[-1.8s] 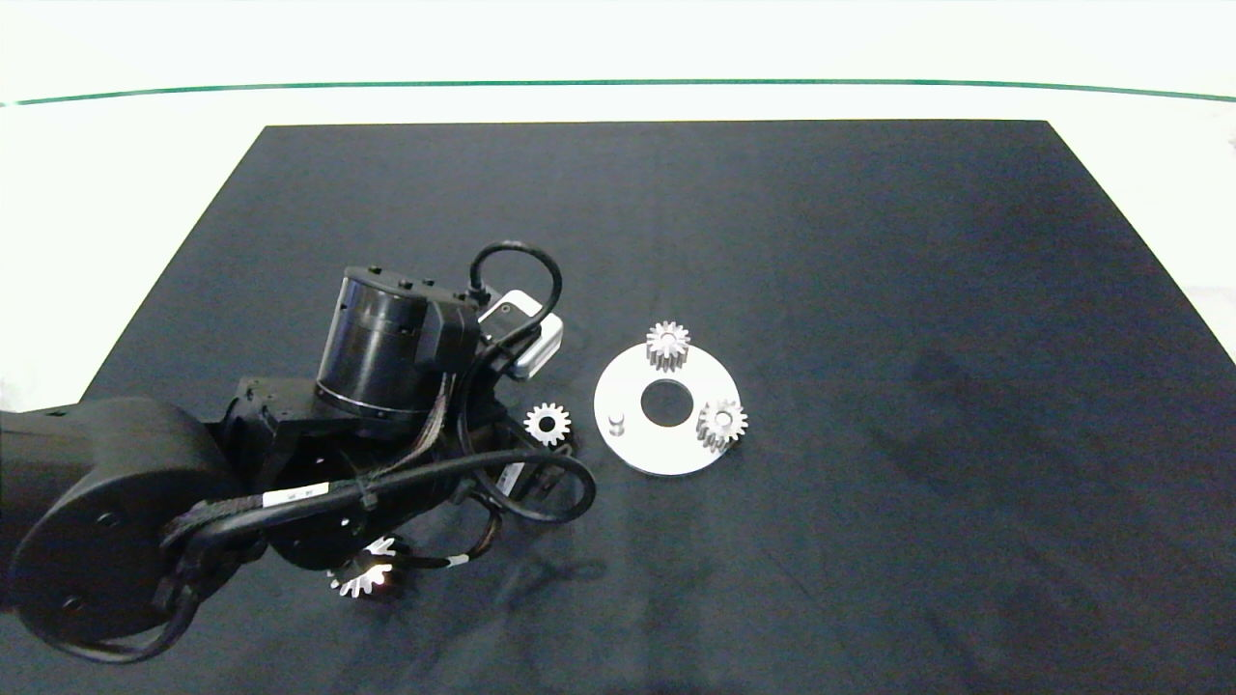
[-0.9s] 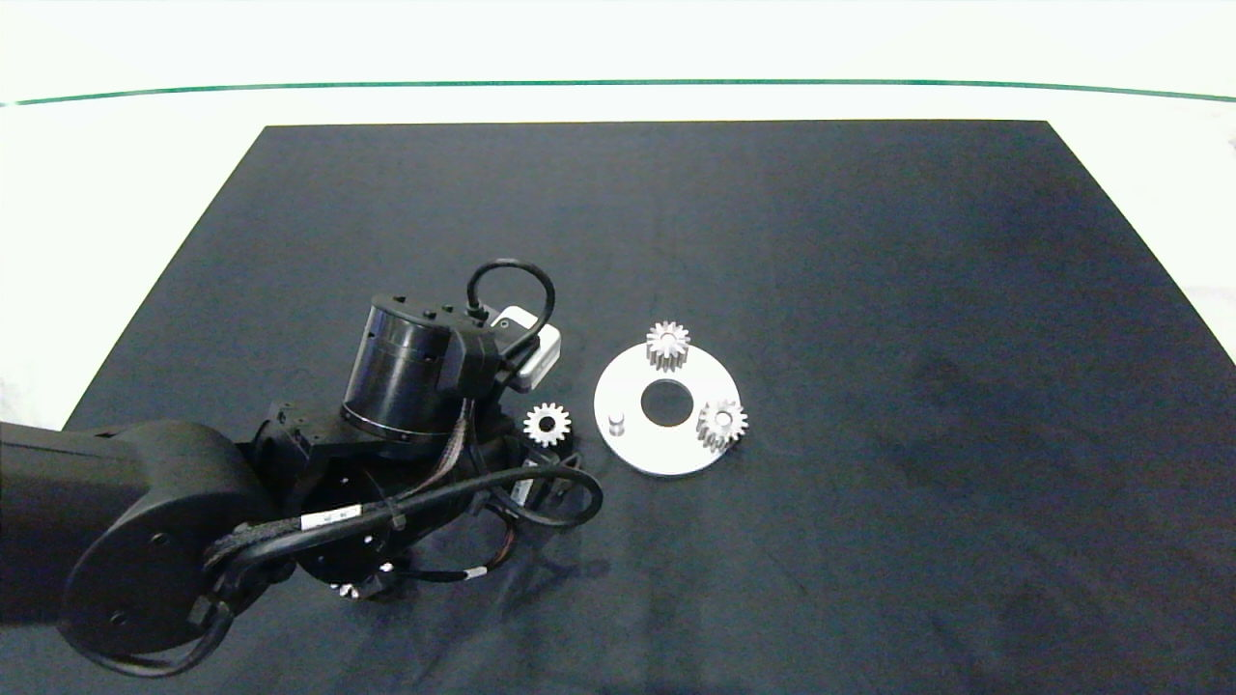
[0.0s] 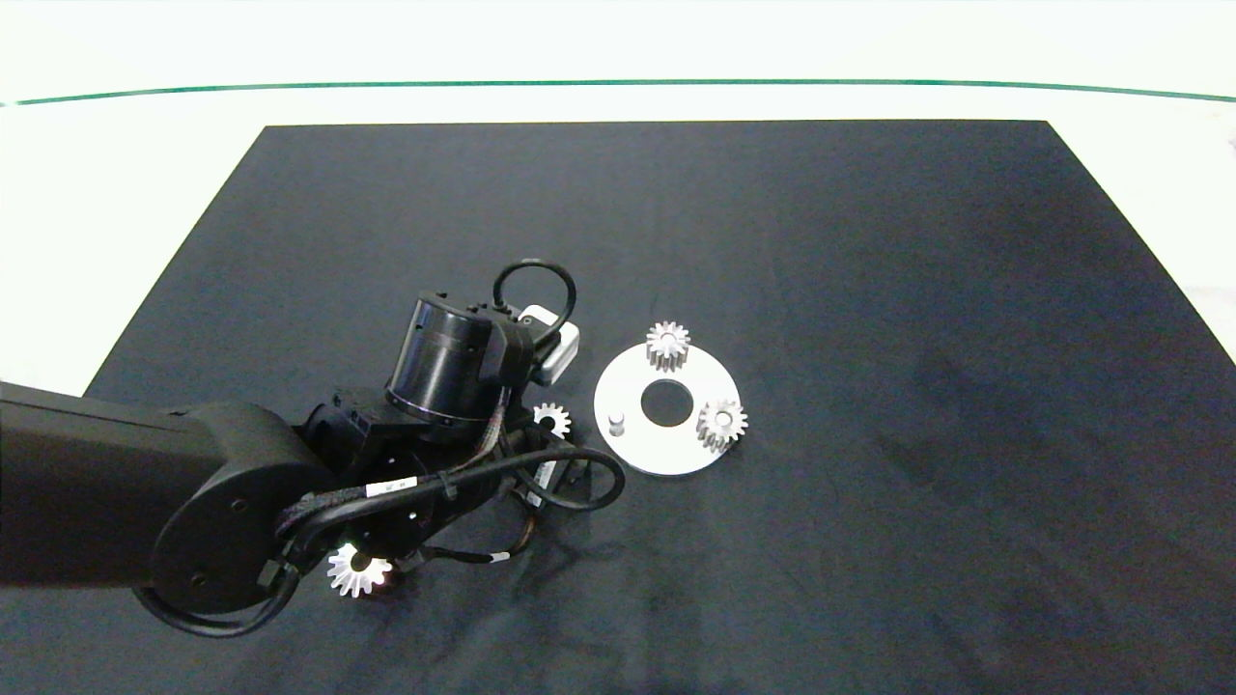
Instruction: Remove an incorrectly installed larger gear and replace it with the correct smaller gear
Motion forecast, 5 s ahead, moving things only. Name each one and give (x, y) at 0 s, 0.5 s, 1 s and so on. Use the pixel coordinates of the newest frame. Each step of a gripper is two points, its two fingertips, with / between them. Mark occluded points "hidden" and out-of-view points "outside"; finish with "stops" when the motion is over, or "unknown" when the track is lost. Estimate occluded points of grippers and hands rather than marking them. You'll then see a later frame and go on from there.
robot's left gripper: (497, 396)/(574, 444) (507, 397)/(572, 435) (516, 403)/(566, 432) (522, 412)/(559, 433) (528, 418)/(551, 432) (518, 432)/(538, 445) (539, 407)/(560, 422) (509, 398)/(604, 468) (497, 386)/(592, 451) (483, 388)/(576, 440) (473, 401)/(563, 449)

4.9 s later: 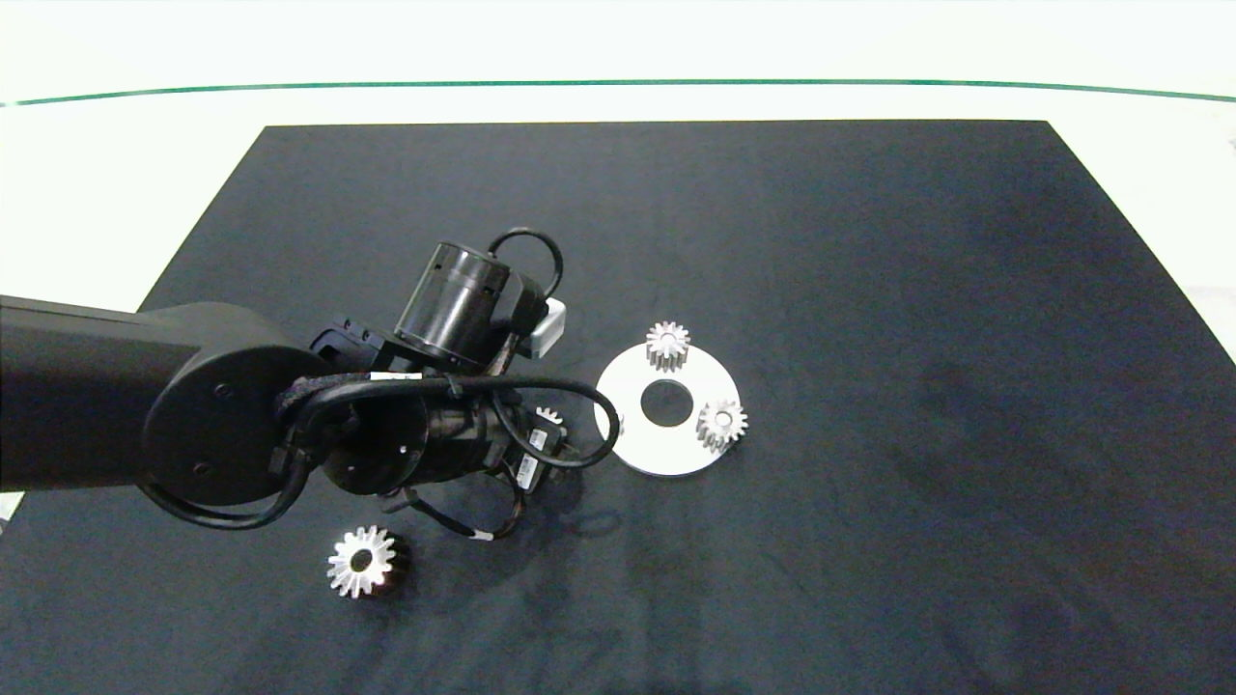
robot's left gripper: (475, 398)/(566, 447) (477, 408)/(559, 449) (488, 411)/(555, 444) (497, 413)/(549, 438) (506, 417)/(545, 435) (513, 422)/(538, 433) (515, 429)/(533, 437) (515, 424)/(533, 433) (559, 423)/(579, 434) (591, 414)/(610, 425) (580, 401)/(598, 411)

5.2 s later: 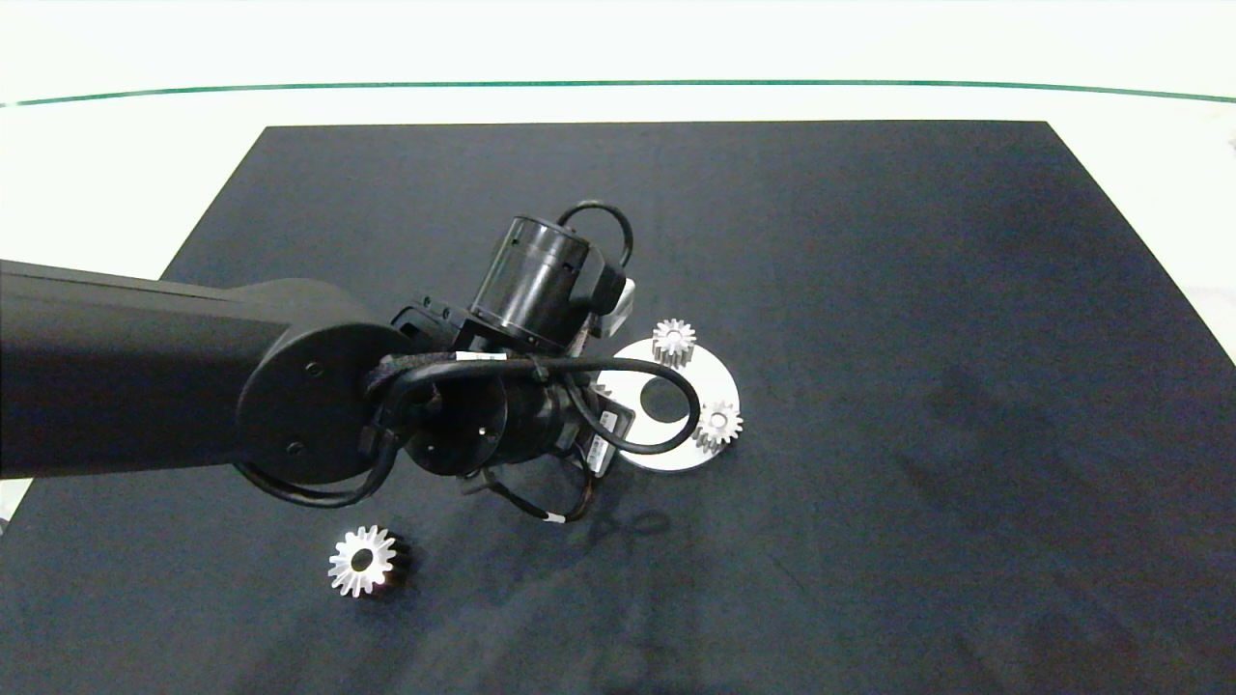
robot's left gripper: (575, 399)/(593, 409) (582, 398)/(600, 408) (602, 403)/(620, 414) (605, 400)/(622, 410) (594, 393)/(611, 403) (587, 385)/(604, 395) (586, 381)/(603, 391) (588, 378)/(605, 388) (592, 378)/(609, 388) (557, 362)/(643, 414) (531, 367)/(618, 424)

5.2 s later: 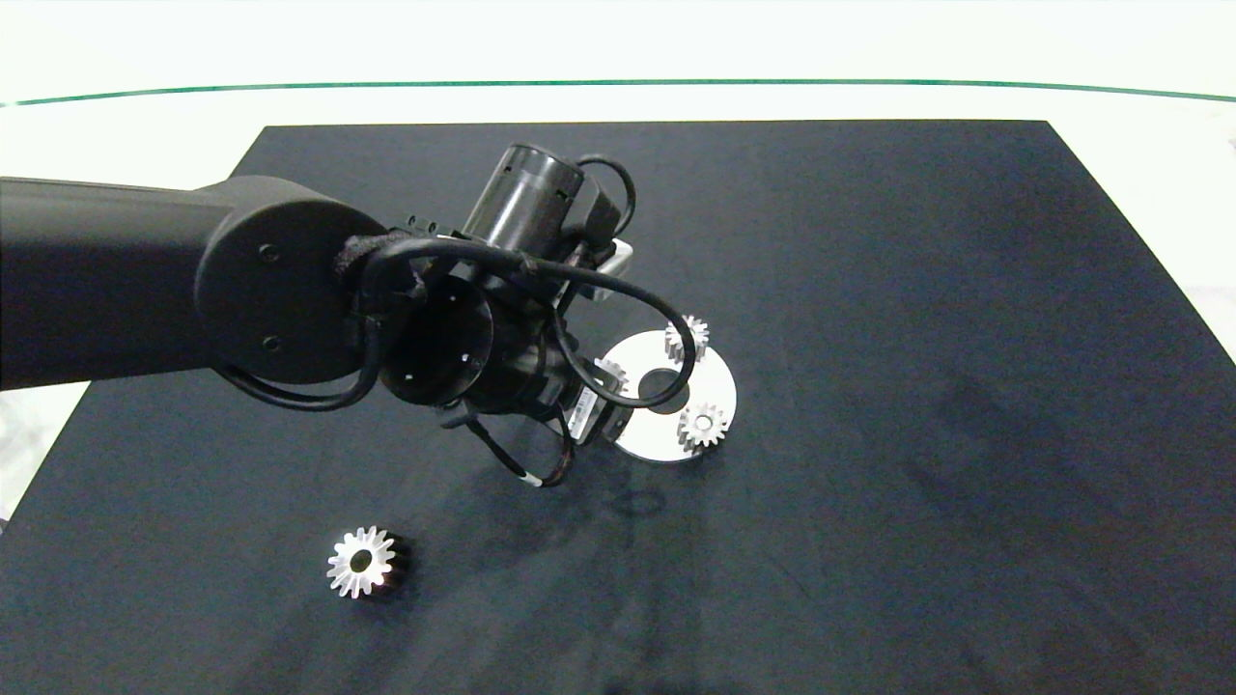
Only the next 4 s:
robot's left gripper: (523, 353)/(614, 411) (525, 325)/(617, 384) (511, 321)/(599, 378) (508, 312)/(596, 369) (517, 315)/(604, 370) (517, 313)/(603, 368) (515, 302)/(601, 358) (491, 294)/(586, 348) (353, 307)/(473, 367)

